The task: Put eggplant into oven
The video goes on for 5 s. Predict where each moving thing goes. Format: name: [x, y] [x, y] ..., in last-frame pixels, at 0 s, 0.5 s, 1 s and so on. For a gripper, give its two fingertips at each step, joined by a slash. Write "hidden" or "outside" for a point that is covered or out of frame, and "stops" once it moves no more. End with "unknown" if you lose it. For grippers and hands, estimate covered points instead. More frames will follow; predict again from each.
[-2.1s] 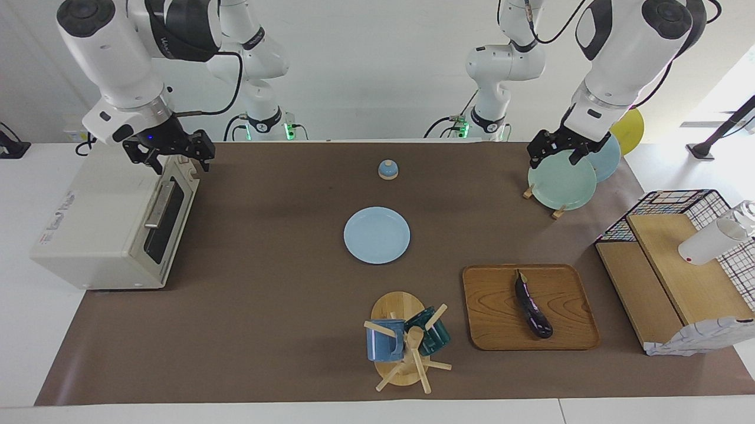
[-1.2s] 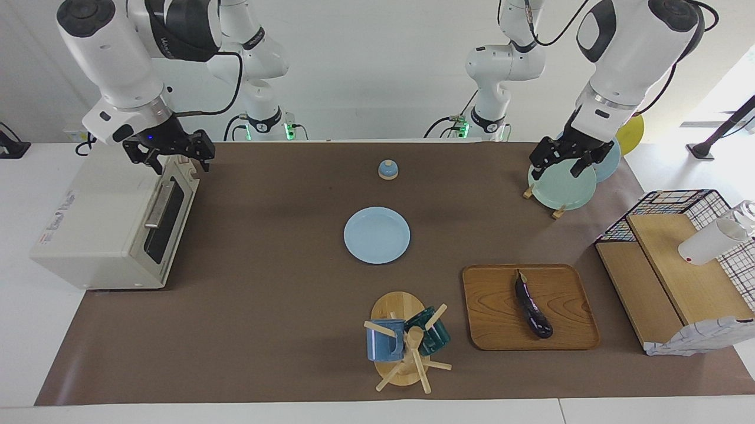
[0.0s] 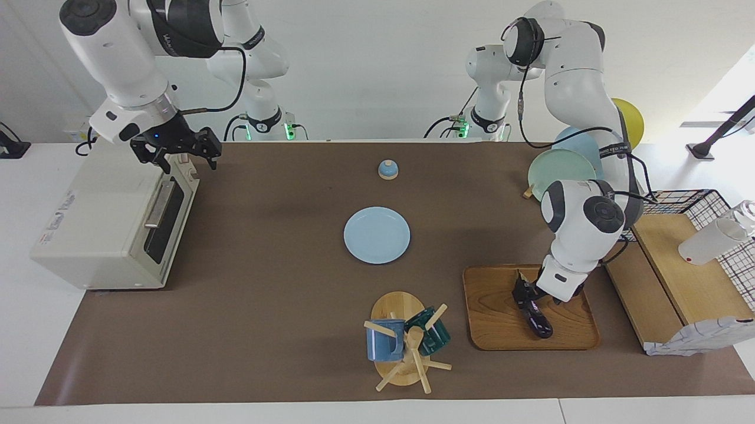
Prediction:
dark purple eggplant: [532, 307] [532, 307] [531, 294] [480, 234] [408, 219] [390, 230] [382, 235] stops
robot's left gripper: [523, 307]/[556, 303] [522, 308]/[542, 306] [527, 295]/[538, 294] [467, 231]/[478, 229] [391, 221]/[401, 220] [376, 236]/[386, 235] [374, 237]/[385, 236] [381, 236]/[411, 231] [452, 233]/[484, 226] [527, 208]/[562, 205] [537, 188]/[573, 187]
robot's right gripper: [170, 171]/[213, 167] [170, 171]/[213, 167] [170, 171]/[213, 167] [171, 171]/[213, 167] [171, 171]/[214, 167] [172, 172]/[214, 168] [172, 172]/[214, 168] [173, 172]/[215, 168] [189, 178]/[228, 172] [173, 192]/[178, 191] [162, 200]/[163, 200]

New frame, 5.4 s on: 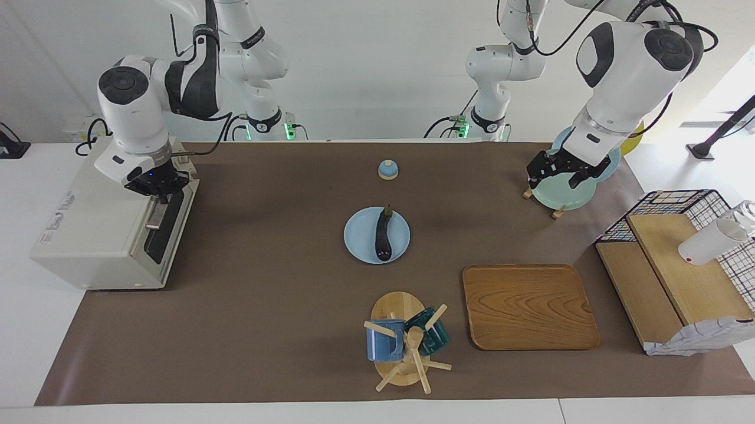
dark purple eggplant: [382, 236] [382, 236] [382, 236] [382, 236] [382, 236] [382, 236] [382, 236] [382, 236] [382, 236] [360, 230] [262, 237]
light blue plate: [376, 234] [376, 234] [376, 234] [376, 234] [376, 234] [376, 234] [376, 234] [376, 234] [376, 234] [359, 228] [262, 230]
oven door with glass window: [169, 221] [183, 228] [195, 233] [203, 237] stops
robot's left gripper: [535, 186]/[572, 185] [540, 173]/[579, 171] [535, 169]/[572, 168] [539, 159]/[577, 158] stops
robot's right gripper: [163, 201]/[164, 201] [205, 215]/[205, 215] [231, 233]/[231, 233] [239, 241]/[240, 241] [275, 238]/[275, 238] [339, 221]/[357, 218] [405, 226]/[419, 225] [402, 231]/[413, 230] [400, 229]/[410, 228] [388, 222]/[389, 222] [298, 223]/[299, 223]

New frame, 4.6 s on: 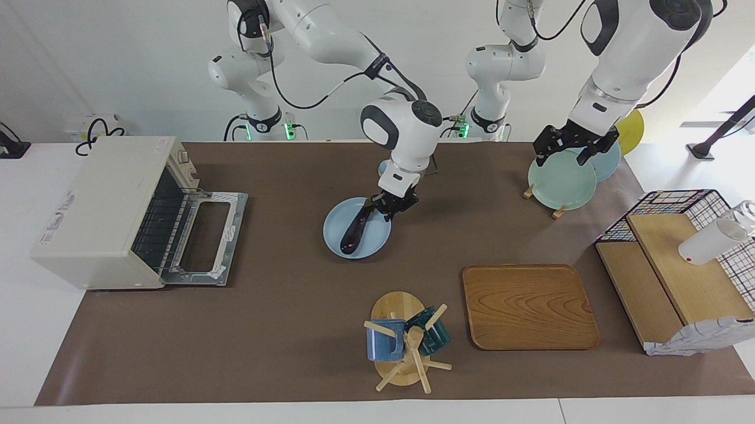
dark purple eggplant: [356, 230] [250, 237] [183, 226] [153, 230] [151, 229] [160, 227] [169, 225] stops
light blue plate: [356, 227] [251, 229] [188, 216] [156, 220] [155, 220] [161, 220] [166, 220] stops
robot's right gripper: [384, 221]/[385, 221] [284, 221]/[285, 221] [221, 209]/[222, 209] [189, 212]/[190, 212] [188, 213]/[190, 213] [186, 216]/[201, 214] [227, 229]/[227, 229] [236, 243]/[237, 243] [240, 243]/[241, 243] [246, 243]/[246, 243] [239, 244]/[240, 243]

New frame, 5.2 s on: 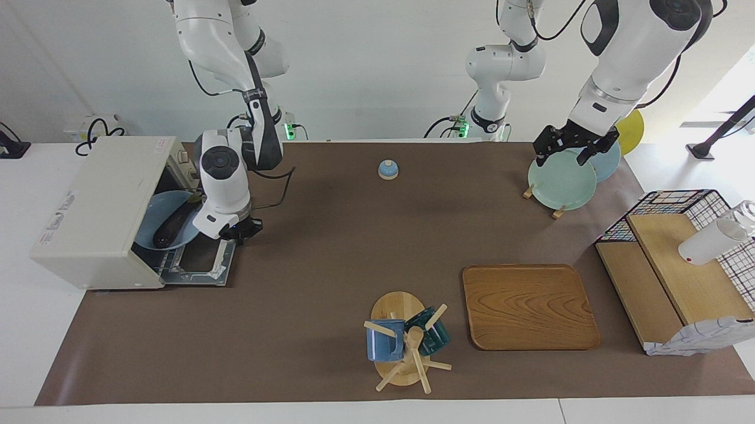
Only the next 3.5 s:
light blue plate: [168, 220] [161, 218] [151, 218] [141, 219] stops
oven door with glass window: [205, 238] [197, 234] [185, 229] [173, 223] stops
robot's right gripper: [239, 244]/[240, 243] [227, 234]/[227, 233] [180, 215]/[181, 215] [164, 194]/[165, 194] [166, 189]/[181, 186] [163, 187]/[206, 180] [172, 181]/[215, 175] [163, 170]/[206, 167]

